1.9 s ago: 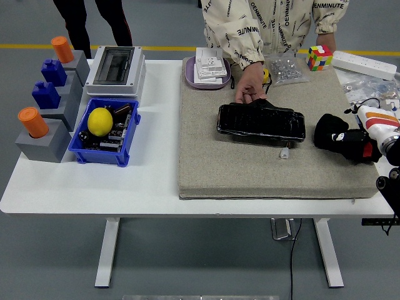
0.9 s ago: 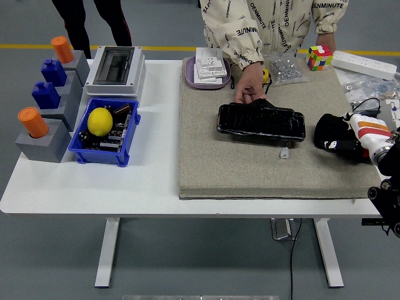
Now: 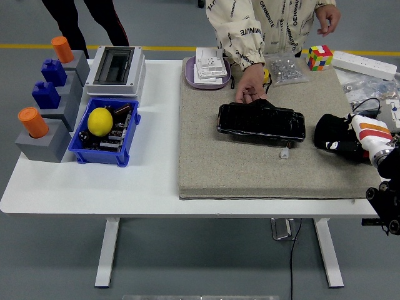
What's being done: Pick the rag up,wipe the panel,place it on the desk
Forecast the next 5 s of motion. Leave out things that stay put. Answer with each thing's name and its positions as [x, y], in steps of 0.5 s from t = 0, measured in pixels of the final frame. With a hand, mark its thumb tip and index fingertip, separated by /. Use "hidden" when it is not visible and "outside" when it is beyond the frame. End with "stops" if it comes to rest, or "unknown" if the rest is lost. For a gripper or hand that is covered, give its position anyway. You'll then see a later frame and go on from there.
black rag: [346, 139] [346, 139] [346, 139] [346, 139] [346, 140] [350, 137] [351, 129] [340, 121] [324, 118] [310, 118] [296, 117]
white robot hand: [326, 146]/[343, 121] [328, 146]/[344, 122] [327, 146]/[344, 122] [327, 146]/[345, 123] [330, 147]/[348, 125] [335, 142]/[352, 119] [336, 134]/[351, 111] [325, 128]/[338, 104] [309, 125]/[321, 101] [295, 127]/[305, 102] [282, 126]/[290, 100]
bare human hand on the right: [318, 32]/[324, 36] [343, 45]/[347, 50] [357, 52]/[360, 58] [356, 52]/[360, 59] [360, 53]/[368, 60] [366, 58]/[372, 62] stops
gloved human hand on the left: outside outside [34, 3]/[24, 2] [28, 3]/[18, 3] [26, 4]/[17, 6] stops

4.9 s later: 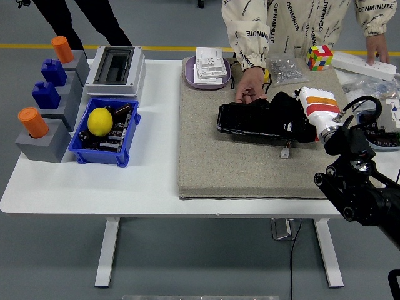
black rag: [298, 118] [283, 117] [267, 117] [254, 118] [258, 121] [284, 119] [322, 118] [323, 118] [300, 117] [280, 117] [272, 118]
white robot hand: [284, 126]/[292, 101] [269, 125]/[277, 99] [253, 126]/[258, 100] [241, 127]/[243, 101] [245, 130]/[247, 104] [269, 129]/[275, 104] [306, 126]/[316, 102] [308, 125]/[317, 100] [284, 126]/[291, 100] [266, 126]/[270, 101] [258, 128]/[261, 102]

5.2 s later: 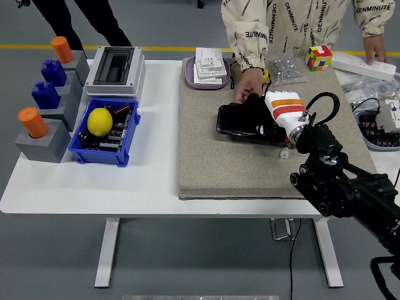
black rag: [271, 119] [264, 115] [262, 112] [262, 112] [262, 113] [264, 116] [277, 116] [307, 114] [335, 115] [349, 116] [349, 117]
glossy black panel: [260, 123] [261, 122] [261, 122] [261, 122] [261, 122] [261, 122] [262, 122] [266, 122] [283, 122] [287, 123] [289, 123]
white robot hand: [256, 129]/[259, 104] [252, 123]/[251, 96] [251, 120]/[251, 93] [251, 121]/[251, 93] [251, 121]/[250, 94] [253, 124]/[252, 97] [264, 126]/[266, 100] [294, 122]/[298, 96] [322, 123]/[326, 97] [336, 124]/[342, 98] [334, 125]/[342, 98]
bare human hand on the left: [264, 98]/[256, 103] [265, 97]/[256, 102] [265, 97]/[256, 102] [265, 97]/[256, 102] [265, 97]/[256, 102] [265, 97]/[256, 102] [266, 97]/[257, 102] [269, 97]/[260, 102] [281, 98]/[271, 102] [286, 98]/[275, 103] [288, 99]/[277, 103]
gloved human hand on the left: [29, 5]/[19, 7] [29, 4]/[19, 7] [29, 4]/[19, 7] [29, 4]/[20, 6] [44, 7]/[34, 9] [102, 4]/[94, 1] outside outside outside outside [74, 6]/[67, 11]
gloved human hand on the right: outside outside outside outside outside outside [190, 91]/[206, 87] [217, 119]/[233, 108] [226, 115]/[242, 104] [198, 89]/[213, 79] outside

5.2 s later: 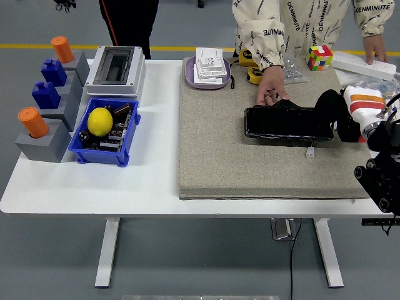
black rag: [344, 116] [324, 114] [298, 115] [273, 117] [267, 118] [273, 117] [307, 116] [343, 118] [351, 119] [338, 117] [313, 117]
white robot hand: [330, 124]/[338, 98] [310, 122]/[316, 96] [284, 124]/[289, 98] [259, 126]/[261, 100] [254, 128]/[254, 101] [260, 127]/[262, 100] [293, 125]/[298, 100] [328, 127]/[336, 101] [336, 126]/[345, 101] [323, 125]/[331, 100] [299, 126]/[304, 100]
gloved human hand on the left: [74, 6]/[67, 11] [76, 5]/[69, 10] outside [39, 1]/[30, 4] [37, 2]/[28, 4] [41, 4]/[31, 6] [40, 6]/[30, 8] [40, 7]/[29, 9] [39, 7]/[28, 10] [37, 9]/[26, 11] [37, 10]/[26, 13]

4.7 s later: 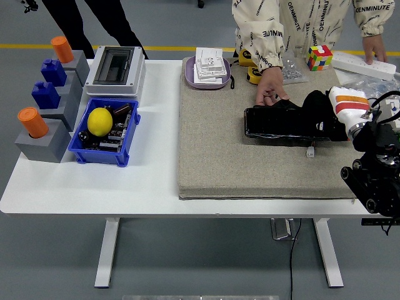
black rag: [331, 117] [301, 117] [269, 119] [261, 121] [287, 118] [335, 119] [375, 121] [378, 133] [367, 144] [362, 148] [359, 141]
white robot hand: [316, 125]/[323, 99] [287, 126]/[292, 100] [255, 129]/[258, 103] [248, 132]/[250, 105] [273, 129]/[276, 103] [322, 127]/[328, 102] [362, 128]/[372, 102] [365, 140]/[377, 114] [353, 151]/[365, 126] [347, 156]/[358, 131] [334, 146]/[351, 123]

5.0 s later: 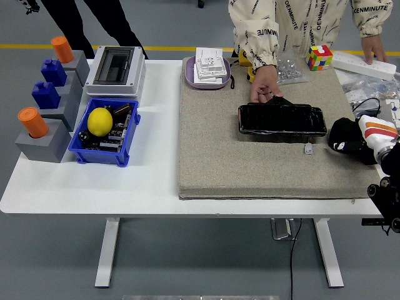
white robot hand: [334, 146]/[351, 123] [338, 139]/[352, 115] [341, 134]/[354, 112] [344, 132]/[355, 110] [344, 133]/[356, 111] [336, 132]/[349, 110] [332, 132]/[345, 110] [334, 133]/[347, 111] [337, 134]/[349, 112] [338, 135]/[351, 113] [340, 136]/[353, 114]
bare human hand on the right: [366, 59]/[369, 64] [376, 59]/[389, 64] [374, 49]/[388, 59] [365, 46]/[378, 59] [360, 46]/[373, 59] [346, 55]/[353, 65] [341, 52]/[344, 59] [340, 43]/[340, 48] [338, 44]/[340, 55] [323, 39]/[339, 61] [309, 38]/[336, 61]

